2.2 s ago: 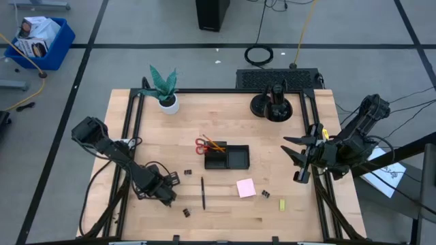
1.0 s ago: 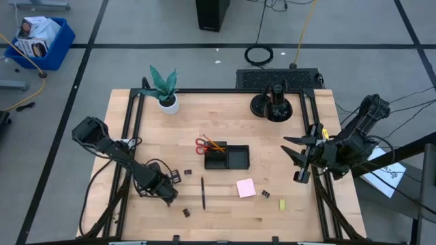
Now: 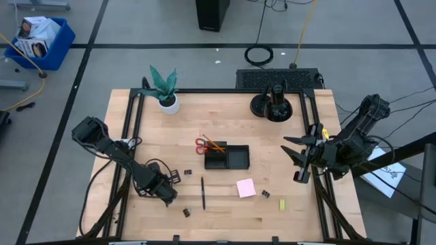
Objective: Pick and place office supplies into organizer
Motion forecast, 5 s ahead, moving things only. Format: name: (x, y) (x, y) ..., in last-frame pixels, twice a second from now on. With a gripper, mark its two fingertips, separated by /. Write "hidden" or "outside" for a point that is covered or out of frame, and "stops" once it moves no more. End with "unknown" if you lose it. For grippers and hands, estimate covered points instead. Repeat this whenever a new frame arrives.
black pen: (168, 191) (169, 188) (170, 186) (171, 182) (172, 181) (174, 182) (182, 174) (193, 162) (204, 148) (208, 139) (212, 131)
robot's left gripper: (162, 184)/(164, 183) (164, 183)/(166, 182) (166, 181)/(168, 181) (168, 174)/(170, 173) (169, 173)/(171, 172) (171, 174)/(173, 174) (181, 171)/(183, 171) (193, 153)/(195, 153) (207, 141)/(208, 142) (210, 132)/(212, 134) (213, 122)/(215, 124)

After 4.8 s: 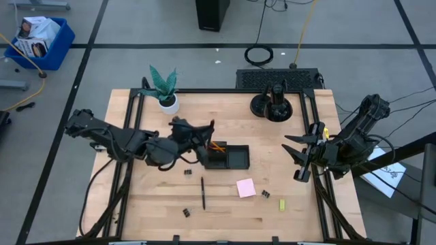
black pen: (211, 133) (213, 127) (214, 125) (215, 123) (214, 121) (213, 120) (216, 121) (219, 122) (219, 126) (219, 130) (219, 132)
robot's left gripper: (212, 126)/(214, 128) (215, 119)/(216, 121) (216, 118)/(218, 120) (216, 116)/(218, 118) (215, 111)/(217, 114) (215, 111)/(217, 113) (215, 110)/(217, 113) (222, 113)/(224, 116) (223, 121)/(225, 123) (223, 124)/(225, 126) (222, 125)/(224, 127)

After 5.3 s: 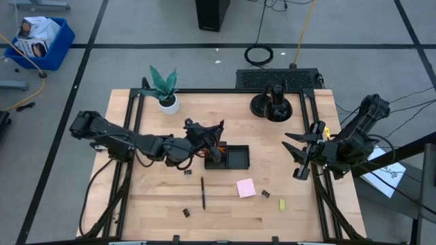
robot's left gripper: (222, 126)/(224, 128) (220, 130)/(221, 131) (218, 127)/(220, 129) (214, 126)/(216, 127) (227, 129)/(230, 130) (223, 131)/(225, 132) (221, 129)/(224, 131) (224, 132)/(226, 133) (223, 132)/(225, 133) (226, 136)/(228, 137) (225, 136)/(227, 137)

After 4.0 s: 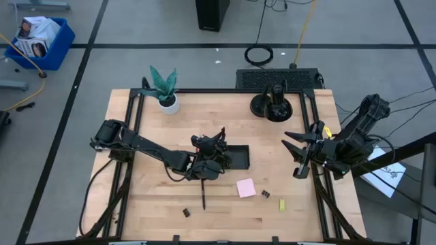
black pen: (221, 137) (221, 139) (222, 140) (222, 141) (222, 143) (223, 145) (223, 146) (223, 146) (223, 146) hidden hidden
robot's left gripper: (224, 132)/(226, 133) (226, 136)/(228, 137) (225, 136)/(227, 137) (227, 138)/(229, 140) (228, 143)/(230, 144) (228, 143)/(230, 145) (229, 145)/(231, 147) (230, 146)/(232, 148) (229, 144)/(233, 148) (229, 144)/(233, 148) (227, 139)/(232, 143)

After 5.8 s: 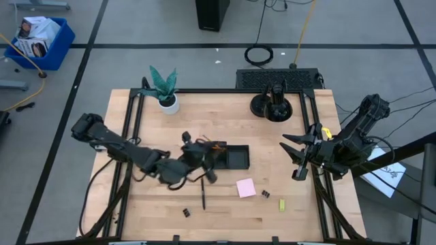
robot's left gripper: (220, 142)/(224, 148) (209, 179)/(211, 186) (201, 195)/(202, 202) (201, 205)/(201, 213) (201, 207)/(202, 213) (208, 206)/(210, 210) (211, 200)/(213, 204) (203, 198)/(206, 202) (190, 196)/(194, 199) (185, 190)/(189, 192) (185, 190)/(190, 192)
robot's right gripper: (280, 142)/(283, 135) (280, 142)/(283, 135) (281, 142)/(283, 135) (281, 142)/(283, 135) (281, 139)/(284, 132) (283, 136)/(286, 129) (286, 132)/(289, 126) stops

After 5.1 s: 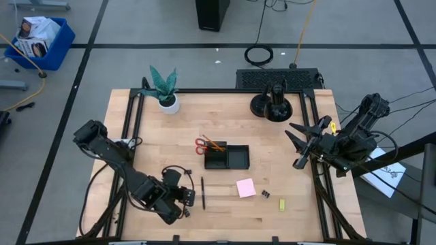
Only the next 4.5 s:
robot's left gripper: (185, 191)/(190, 192) (191, 194)/(195, 196) (196, 194)/(201, 196) (203, 198)/(208, 199) (203, 195)/(208, 196) (202, 193)/(207, 193) stops

